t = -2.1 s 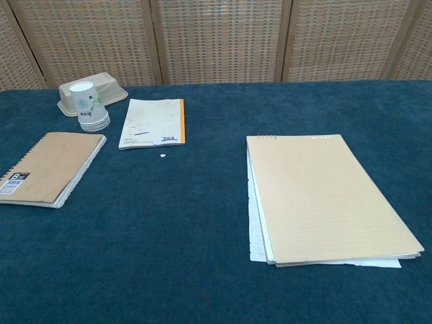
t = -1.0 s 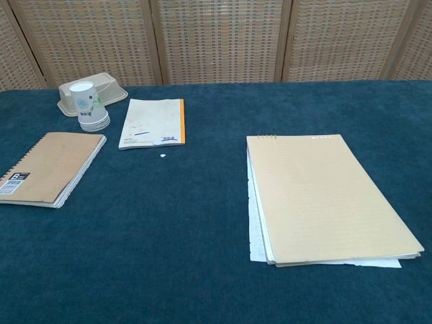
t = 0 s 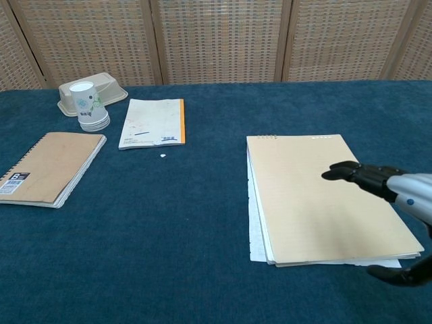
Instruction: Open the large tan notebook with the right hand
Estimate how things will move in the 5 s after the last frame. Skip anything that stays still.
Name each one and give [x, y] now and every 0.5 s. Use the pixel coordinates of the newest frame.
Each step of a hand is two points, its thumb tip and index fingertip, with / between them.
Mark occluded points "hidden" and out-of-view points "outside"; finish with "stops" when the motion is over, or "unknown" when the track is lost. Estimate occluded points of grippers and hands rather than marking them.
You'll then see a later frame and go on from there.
large tan notebook: [324, 201] [324, 201] [324, 201] [324, 201] [320, 196] [310, 185] [303, 176] [293, 166] [292, 159] [292, 154] [297, 155]
right robot hand: [367, 269]/[322, 176] [357, 263]/[323, 188] [364, 260]/[331, 189] [364, 260]/[333, 193] [360, 250]/[330, 190] [354, 219]/[325, 173] [340, 202]/[312, 159] [322, 187]/[299, 141] [318, 184]/[299, 122] [319, 146]/[306, 137] [325, 128]/[316, 119]

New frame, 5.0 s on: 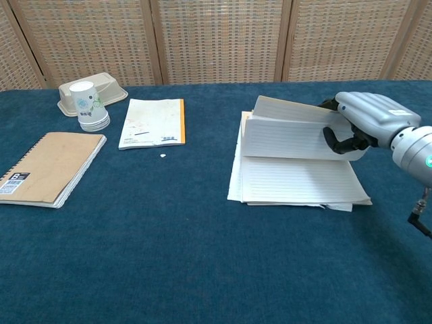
large tan notebook: [297, 155] [309, 168] [340, 197] [371, 228] [385, 251] [381, 259] [353, 230] [332, 207] [324, 196] [321, 193] [318, 200]
right robot hand: [325, 128]/[316, 119] [339, 137]/[329, 125] [361, 145]/[350, 132] outside outside outside [405, 160]/[395, 138] [353, 105]/[343, 89] [335, 74]/[325, 62] [329, 59]/[320, 50] [322, 79]/[310, 58]

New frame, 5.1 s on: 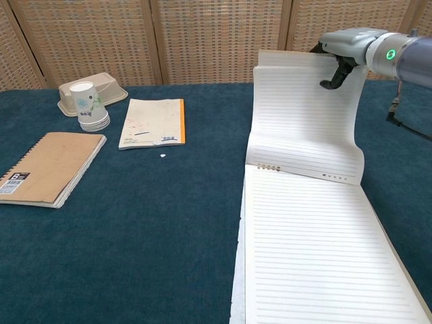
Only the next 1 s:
large tan notebook: [317, 202] [315, 215] [315, 217]
right robot hand: [321, 83]/[308, 59] [350, 97]/[326, 42] [417, 95]/[408, 33]

